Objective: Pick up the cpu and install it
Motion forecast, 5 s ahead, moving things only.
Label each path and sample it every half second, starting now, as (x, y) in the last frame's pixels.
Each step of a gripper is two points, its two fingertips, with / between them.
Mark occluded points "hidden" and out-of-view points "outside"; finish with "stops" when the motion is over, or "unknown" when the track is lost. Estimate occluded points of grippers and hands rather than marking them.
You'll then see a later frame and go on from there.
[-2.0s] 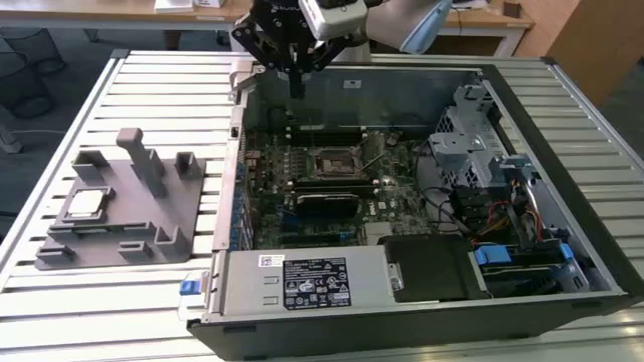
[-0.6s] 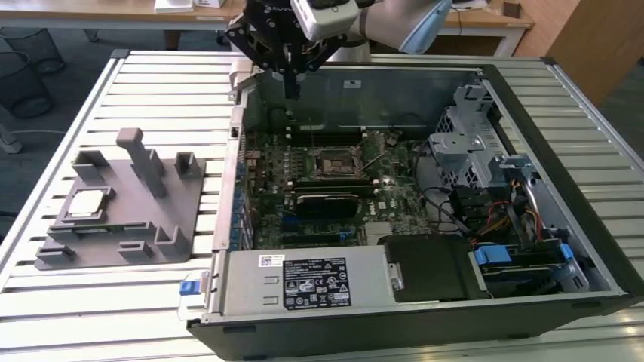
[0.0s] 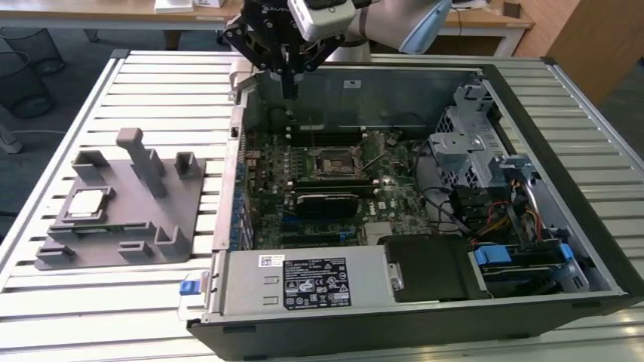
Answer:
gripper: (290, 111)/(290, 111) (289, 112)/(288, 112) (287, 112)/(287, 112) (285, 113)/(285, 113) (284, 113)/(283, 113) (283, 113)/(282, 113) (281, 114)/(281, 114) stops

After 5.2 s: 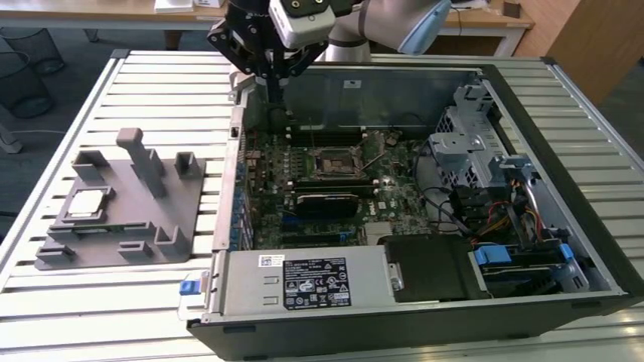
gripper: (277, 116)/(276, 116) (276, 116)/(275, 116) (274, 116)/(274, 116) (273, 117)/(273, 117) (272, 117)/(271, 117) (270, 118)/(270, 118) (268, 118)/(268, 118) (266, 119)/(266, 119) (264, 119)/(263, 119) (261, 120)/(261, 120) (258, 121)/(258, 121)

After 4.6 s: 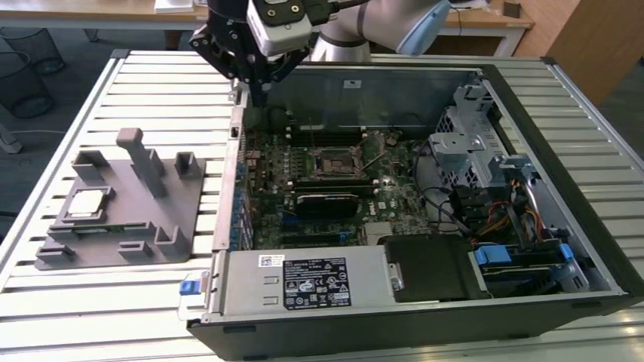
gripper: (261, 120)/(260, 120) (258, 121)/(257, 121) (255, 121)/(255, 121) (252, 122)/(251, 122) (247, 123)/(246, 123) (235, 124)/(234, 124) (222, 125)/(221, 125) (213, 126)/(213, 126) (208, 127)/(208, 127) (203, 128)/(203, 128) (199, 129)/(199, 129)

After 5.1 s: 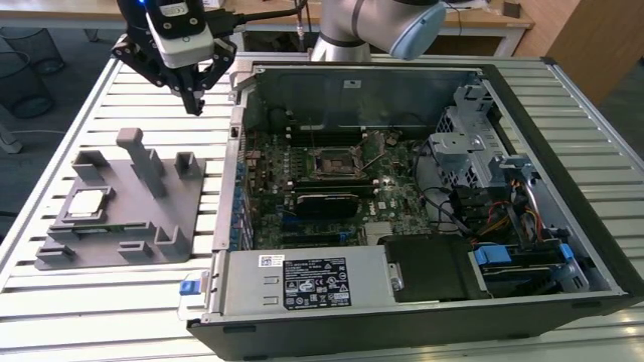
gripper: (199, 129)/(198, 129) (195, 130)/(195, 130) (190, 130)/(190, 130) (179, 132)/(179, 132) (170, 133)/(170, 133) (162, 135)/(162, 135) (155, 136)/(155, 136) (149, 137)/(149, 137) (143, 140)/(143, 140) (133, 143)/(133, 143) (118, 146)/(118, 146)

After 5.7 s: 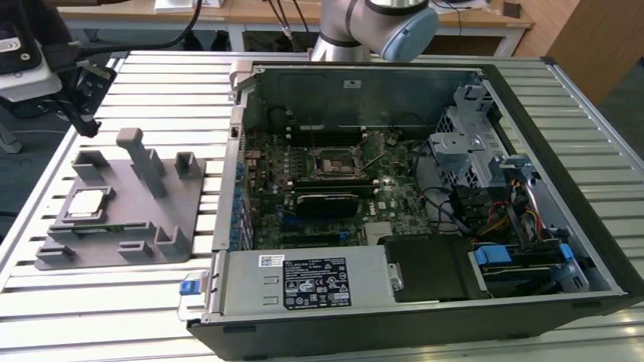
gripper: (100, 153)/(99, 152) (85, 156)/(84, 156) (69, 158)/(68, 158) (52, 160)/(52, 160) (49, 161)/(48, 161) (48, 161)/(48, 161) (48, 162)/(47, 162) (48, 164)/(47, 164) (48, 166)/(48, 166) (50, 170)/(49, 170) (52, 173)/(51, 173)

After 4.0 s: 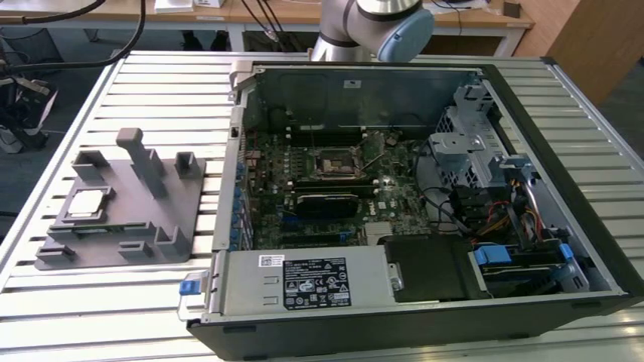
gripper: (48, 166)/(48, 166) (50, 170)/(49, 170) (52, 173)/(51, 173) (54, 175)/(53, 175) (55, 177)/(54, 177) (56, 179)/(55, 179) (64, 183)/(52, 183) (73, 188)/(47, 188) (81, 190)/(42, 191) stops

